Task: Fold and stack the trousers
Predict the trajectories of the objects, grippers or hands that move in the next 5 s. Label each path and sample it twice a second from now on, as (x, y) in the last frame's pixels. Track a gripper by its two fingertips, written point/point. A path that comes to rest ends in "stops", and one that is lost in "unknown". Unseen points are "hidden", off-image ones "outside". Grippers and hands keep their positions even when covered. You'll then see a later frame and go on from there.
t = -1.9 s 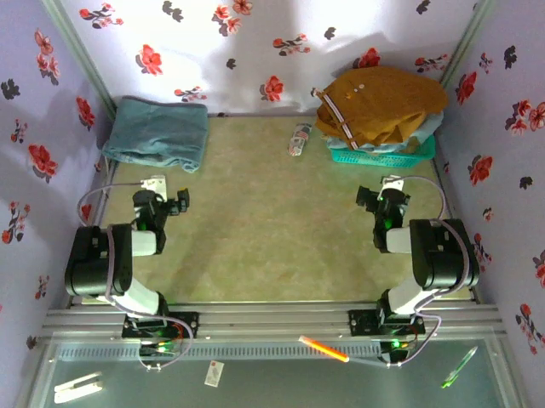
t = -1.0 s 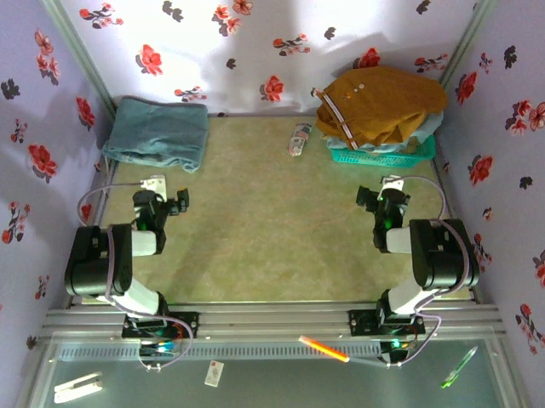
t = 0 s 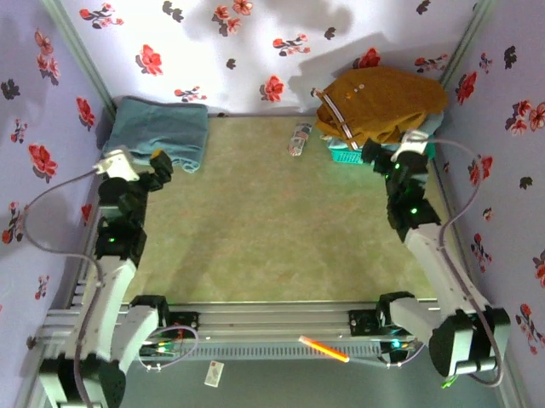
brown trousers: (379, 105) (379, 105) (378, 104) (372, 98) (340, 146) (325, 174) (316, 194) (301, 206) (276, 207) (261, 208) (250, 209)
robot's left gripper: (125, 161)/(157, 150) (143, 199)/(161, 182) (157, 212)/(175, 197) (160, 207)/(177, 192) (160, 202)/(178, 186) (179, 210)/(199, 195) (214, 201)/(234, 193) (228, 197)/(228, 197) (195, 180)/(195, 180) (175, 169)/(175, 169) (178, 180)/(178, 180)
robot's right gripper: (377, 140)/(409, 150) (370, 121)/(395, 138) (374, 119)/(375, 120) (369, 93)/(372, 95) (286, 160)/(305, 158) (277, 182)/(303, 181) (343, 164)/(368, 174) (343, 182)/(345, 183) (341, 225)/(343, 226) (302, 167)/(319, 171) (256, 184)/(263, 182)

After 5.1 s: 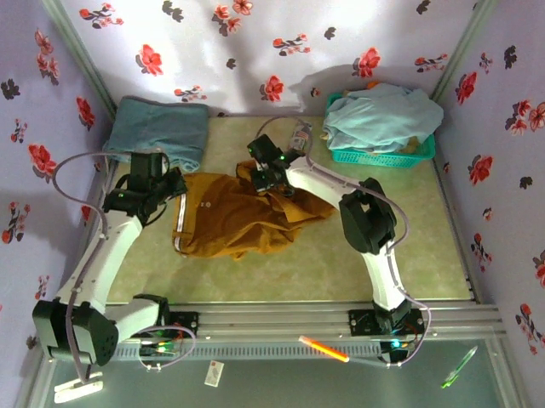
brown trousers: (250, 209) (253, 185) (254, 156) (271, 187) (281, 206) (281, 206) (282, 206) (283, 206) (285, 204) (287, 203) (270, 203)
robot's left gripper: (177, 180)/(178, 180) (163, 153)/(163, 153) (119, 117)/(119, 117) (93, 187)/(93, 187) (128, 200)/(144, 179) (161, 186)/(171, 167) (164, 171)/(164, 171) (154, 178)/(154, 178) (153, 203)/(153, 202) (157, 212)/(157, 212) (142, 186)/(142, 185)
robot's right gripper: (263, 181)/(263, 181) (316, 120)/(317, 120) (389, 91)/(389, 92) (427, 192)/(439, 212) (387, 180)/(401, 198) (365, 202)/(379, 220) (360, 221)/(374, 240) (354, 238)/(365, 259) (346, 244)/(354, 259) (366, 206)/(366, 207) (383, 173)/(383, 173)

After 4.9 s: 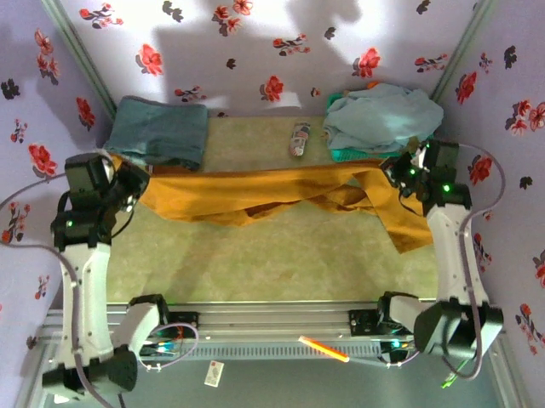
brown trousers: (274, 195) (255, 236) (267, 243) (269, 243) (268, 240) (269, 238) (266, 235) (259, 230) stops
robot's left gripper: (143, 174)/(143, 174) (150, 254)/(163, 234) (166, 224)/(173, 207) (188, 235)/(198, 221) (183, 214)/(197, 196) (191, 234)/(205, 217) (158, 240)/(166, 219) (144, 225)/(152, 205) (168, 208)/(182, 189) (184, 217)/(198, 200) (184, 213)/(197, 196)
robot's right gripper: (383, 166)/(383, 166) (369, 230)/(374, 237) (365, 225)/(371, 233) (336, 238)/(341, 243) (343, 223)/(353, 235) (341, 208)/(353, 219) (361, 198)/(373, 213) (383, 208)/(393, 227) (408, 232)/(419, 260) (411, 254)/(418, 279) (416, 258)/(416, 259)

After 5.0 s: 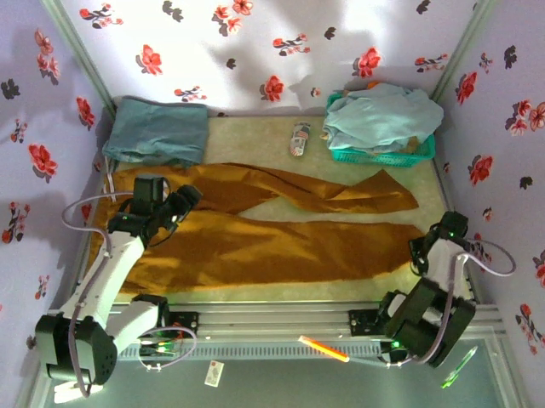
brown trousers: (255, 230) (238, 222) (254, 226) (255, 226) (257, 228) (258, 229) (258, 229) (260, 229) (261, 229) (263, 228) (254, 228)
robot's left gripper: (184, 213)/(197, 196) (184, 217)/(197, 199) (183, 222)/(196, 205) (185, 226)/(198, 209) (180, 257)/(190, 240) (178, 244)/(189, 227) (189, 224)/(200, 208) (202, 219)/(214, 204) (226, 209)/(241, 198) (221, 205)/(238, 195) (192, 215)/(204, 201)
robot's right gripper: (416, 259)/(416, 260) (412, 193)/(412, 194) (420, 222)/(435, 249) (362, 220)/(363, 221) (371, 249)/(372, 249) (370, 204)/(376, 215) (351, 189)/(351, 190) (364, 171)/(364, 172) (375, 152)/(382, 168) (380, 162)/(389, 176) (340, 194)/(340, 195)

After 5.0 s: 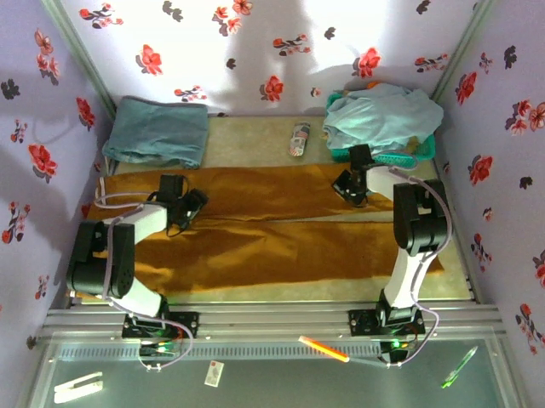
brown trousers: (254, 228) (257, 231) (257, 231) (263, 231) (265, 231) (265, 231) (265, 228) stops
robot's left gripper: (191, 215)/(203, 201) (177, 220)/(189, 204) (203, 220)/(218, 207) (232, 220)/(247, 209) (220, 208)/(237, 194) (185, 233)/(202, 216) (183, 249)/(198, 231) (183, 244)/(197, 225) (167, 227)/(183, 207) (120, 272)/(131, 239) (117, 296)/(117, 266)
robot's right gripper: (339, 194)/(340, 194) (344, 193)/(350, 198) (364, 204)/(364, 205) (387, 202)/(387, 202) (358, 193)/(359, 194) (356, 240)/(356, 241) (368, 217)/(369, 218) (372, 244)/(373, 245) (375, 238)/(375, 238) (362, 216)/(367, 222) (348, 217)/(354, 223)

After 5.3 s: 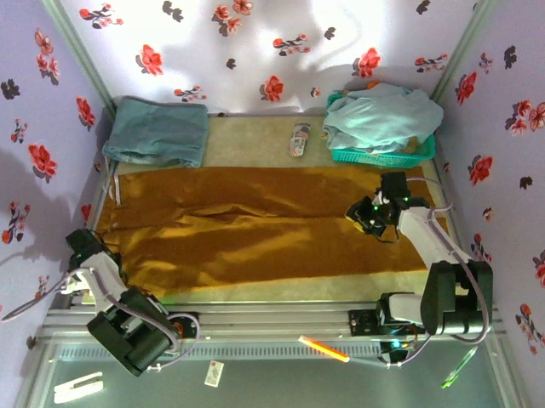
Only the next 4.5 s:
brown trousers: (264, 224) (264, 225) (265, 225) (267, 225) (269, 226) (266, 220) (265, 209) (266, 199) (263, 195) (261, 194)
robot's left gripper: (112, 298)/(110, 271) (114, 290)/(113, 280) (114, 279)/(114, 276) (117, 275)/(117, 272) (116, 273)/(116, 270) (113, 266)/(113, 263) (108, 227)/(108, 225) (110, 174)/(111, 172) (117, 167)/(118, 165) (104, 175)/(118, 148)
robot's right gripper: (348, 217)/(355, 223) (348, 219)/(355, 225) (362, 223)/(370, 233) (365, 266)/(373, 279) (369, 281)/(370, 282) (371, 268)/(371, 269) (370, 210)/(370, 210) (365, 179)/(365, 180) (361, 165)/(362, 165) (358, 164)/(368, 171)

